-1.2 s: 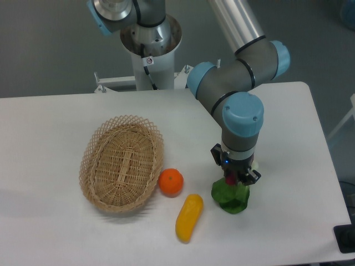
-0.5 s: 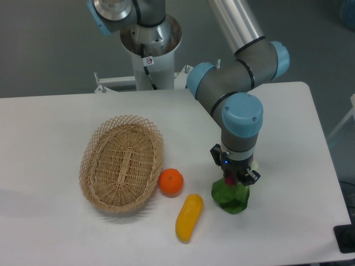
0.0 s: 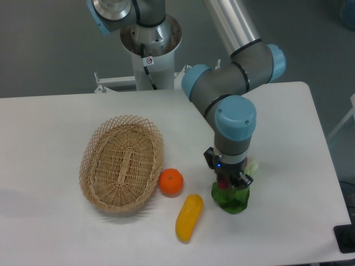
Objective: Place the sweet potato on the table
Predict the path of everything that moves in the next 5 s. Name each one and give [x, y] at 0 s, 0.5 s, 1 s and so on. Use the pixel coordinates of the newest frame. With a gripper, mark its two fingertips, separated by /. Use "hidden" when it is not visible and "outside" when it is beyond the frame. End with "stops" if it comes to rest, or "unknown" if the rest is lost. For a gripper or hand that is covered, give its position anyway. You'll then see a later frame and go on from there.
purple sweet potato: [230, 175] [207, 190] [170, 204] [120, 213] [79, 214] [63, 214] [61, 216] [59, 217] [58, 218] stops
gripper: [227, 183]/[224, 181] [203, 199]/[200, 197] [164, 217]/[162, 215] [108, 223]/[106, 220] [62, 224]/[61, 222] [37, 223]/[36, 221] [42, 216]/[41, 212] [44, 225]/[36, 204] [47, 222]/[34, 196] [115, 214]/[92, 192] [179, 205]/[155, 183]

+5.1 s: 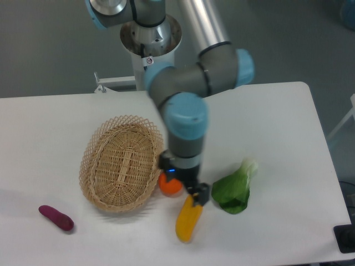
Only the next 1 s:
gripper: [194, 203]/[169, 181] [248, 191]/[223, 169] [268, 184]/[243, 162]

